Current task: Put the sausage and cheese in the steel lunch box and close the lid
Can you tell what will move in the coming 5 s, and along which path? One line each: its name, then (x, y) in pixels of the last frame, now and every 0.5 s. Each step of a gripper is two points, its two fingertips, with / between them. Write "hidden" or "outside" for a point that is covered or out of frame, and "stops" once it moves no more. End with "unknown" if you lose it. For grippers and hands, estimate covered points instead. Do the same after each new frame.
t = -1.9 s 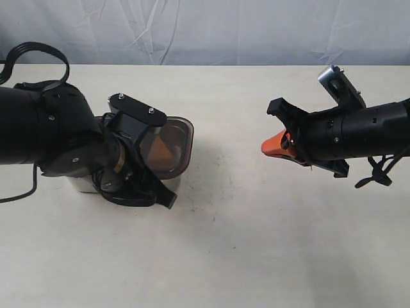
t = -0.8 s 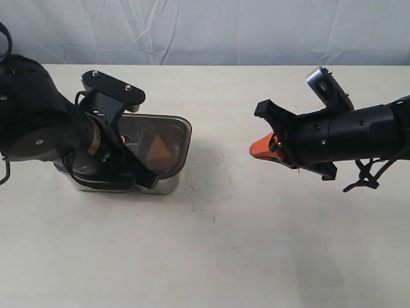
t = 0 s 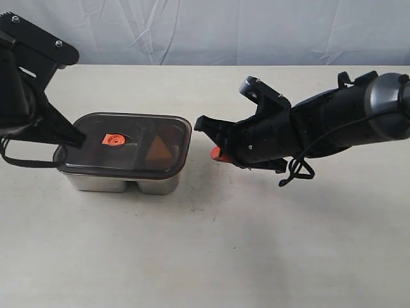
robot's left gripper: (30, 118)/(30, 118) (29, 138)/(30, 138) (33, 140)/(34, 140) (35, 140)/(35, 140) (38, 141)/(38, 141) (41, 139)/(42, 139) (52, 152)/(53, 152) (52, 152)/(53, 152) (53, 152)/(53, 152) (63, 144)/(64, 144) (56, 149)/(56, 149)
robot's right gripper: (214, 155)/(214, 155) (214, 141)/(214, 141) (302, 79)/(302, 79) (276, 96)/(276, 96) (264, 67)/(264, 67) (126, 65)/(126, 65) (175, 67)/(175, 67) (228, 125)/(228, 125) (207, 163)/(207, 163) (197, 183)/(197, 183) (187, 173)/(187, 173)

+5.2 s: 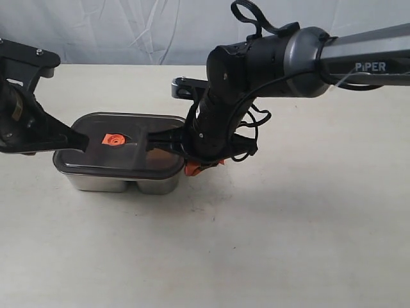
robot's left gripper: (45, 144)/(46, 144) (26, 136)/(26, 136) (18, 137)/(19, 137) (27, 119)/(27, 119) (51, 136)/(51, 136) (78, 146)/(79, 146) (85, 153)/(85, 153) (80, 151)/(80, 151) (80, 147)/(80, 147) (84, 119)/(84, 119) (92, 129)/(92, 129)
robot's right gripper: (187, 171)/(187, 171) (184, 167)/(184, 167) (183, 164)/(183, 164) (195, 169)/(195, 169) (200, 138)/(200, 138) (176, 113)/(176, 113) (170, 125)/(170, 125) (171, 132)/(171, 132) (174, 136)/(174, 136) (152, 163)/(152, 163) (153, 167)/(153, 167)

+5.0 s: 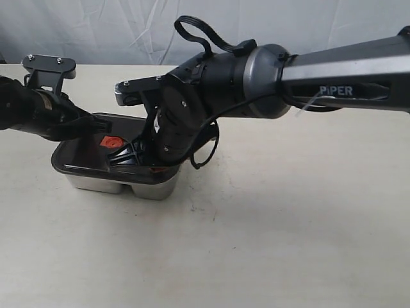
robot's left gripper: (92, 129)/(92, 129) (95, 129)/(95, 129) (97, 128)/(97, 128) (39, 49)/(39, 49) outside outside outside outside outside outside outside
robot's right gripper: (153, 167)/(153, 167) (151, 175)/(151, 175) (150, 175)/(150, 175) (167, 103)/(167, 103) (256, 156)/(256, 156) outside outside outside outside stops

